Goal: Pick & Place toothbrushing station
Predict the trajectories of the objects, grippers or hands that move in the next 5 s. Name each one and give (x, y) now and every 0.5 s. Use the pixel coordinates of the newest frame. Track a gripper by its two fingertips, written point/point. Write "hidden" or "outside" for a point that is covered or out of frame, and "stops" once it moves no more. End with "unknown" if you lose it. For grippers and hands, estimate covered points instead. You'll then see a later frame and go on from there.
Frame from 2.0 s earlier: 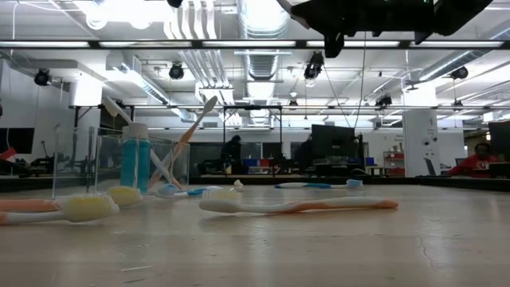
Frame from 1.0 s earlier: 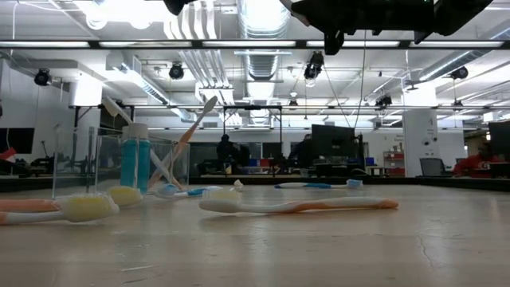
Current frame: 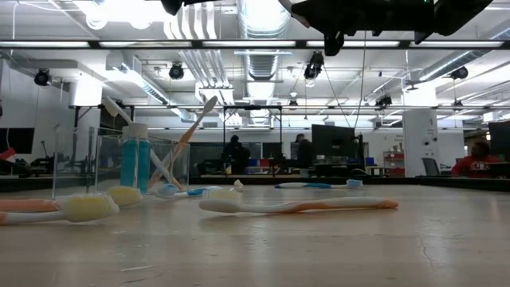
orange and white toothbrush with yellow bristles: (284, 3) (284, 3) (284, 3) (284, 3) (283, 3) (282, 3) (281, 3) (280, 3) (279, 3) (276, 2) (273, 2)
robot's left gripper: outside (223, 1)/outside (222, 2)/outside outside outside outside outside outside stops

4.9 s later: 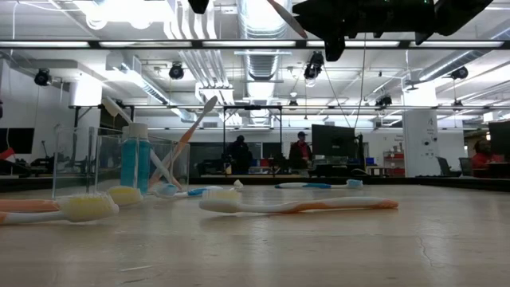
orange and white toothbrush with yellow bristles: (273, 2) (273, 2) (248, 22) (217, 61) (185, 101) (166, 127) (164, 135) (163, 141) (170, 142) (178, 144) (178, 144)
robot's left gripper: outside outside outside (189, 18)/(189, 15) (172, 51)/(173, 49) (174, 86)/(174, 85) (172, 95)/(173, 94) (171, 96)/(174, 94) (176, 86)/(180, 81) (197, 1)/outside (201, 2)/outside
robot's right gripper: (291, 11)/(290, 21) (292, 7)/(289, 25) (292, 8)/(289, 27) (290, 14)/(290, 32) (290, 16)/(290, 34) (290, 16)/(290, 33) (290, 16)/(290, 33) (290, 16)/(290, 33) (290, 16)/(290, 34) (291, 31)/(292, 48) (335, 74)/(329, 95)

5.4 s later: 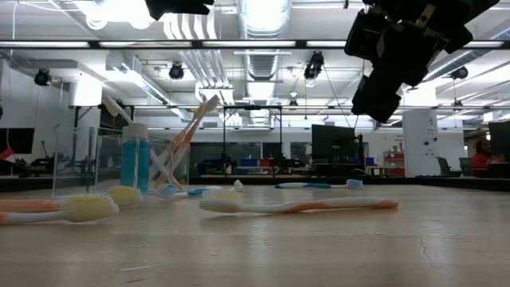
orange and white toothbrush with yellow bristles: (298, 206) (298, 206) (298, 206) (298, 206) (298, 206) (300, 200) (297, 198) (294, 196) (293, 202) (291, 202) (287, 199)
robot's right gripper: (364, 95)/(355, 112) (365, 154)/(356, 168) (364, 170)/(352, 182) (381, 187)/(368, 197) (395, 207)/(386, 211) (390, 212)/(390, 212) (383, 203)/(383, 204) (384, 211)/(384, 211) (380, 208)/(375, 209) (373, 217)/(368, 218) (357, 213)/(356, 213)

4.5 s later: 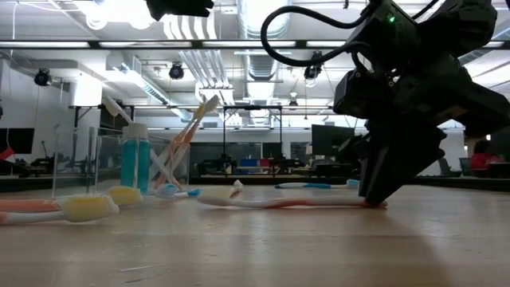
orange and white toothbrush with yellow bristles: (291, 202) (287, 199) (283, 197) stops
robot's right gripper: (373, 217)/(368, 218) (357, 213)/(356, 213) (349, 180)/(349, 180) (338, 139)/(338, 139) (318, 153)/(318, 153) (328, 145)/(328, 145) (326, 174)/(326, 174) (316, 177)/(316, 177) (321, 178)/(320, 178) (321, 163)/(321, 163) (325, 169)/(324, 168)

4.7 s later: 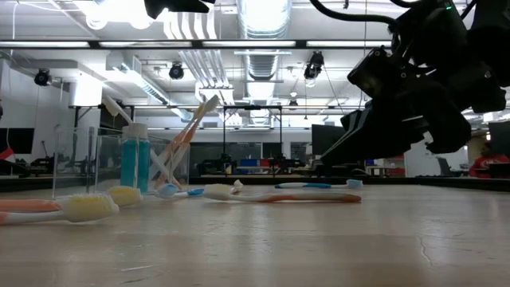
orange and white toothbrush with yellow bristles: (281, 197) (281, 197) (281, 197) (281, 197) (284, 198) (283, 196) (284, 172) (289, 115) (300, 50) hidden hidden
robot's right gripper: (322, 164)/(322, 164) (327, 170)/(323, 170) (330, 175)/(325, 174) (321, 195)/(317, 193) (327, 204)/(323, 202) (327, 209)/(326, 208) (322, 201)/(321, 201) (312, 132)/(311, 132) (332, 40)/(332, 41) outside outside

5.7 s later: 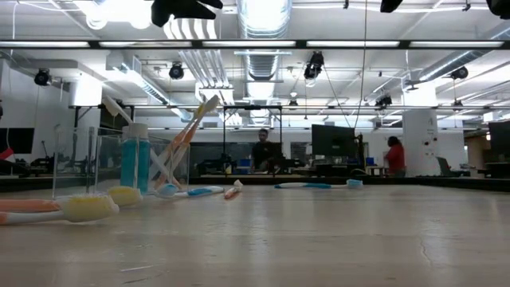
robot's left gripper: (213, 16)/(219, 6) outside outside outside outside outside outside outside outside stops

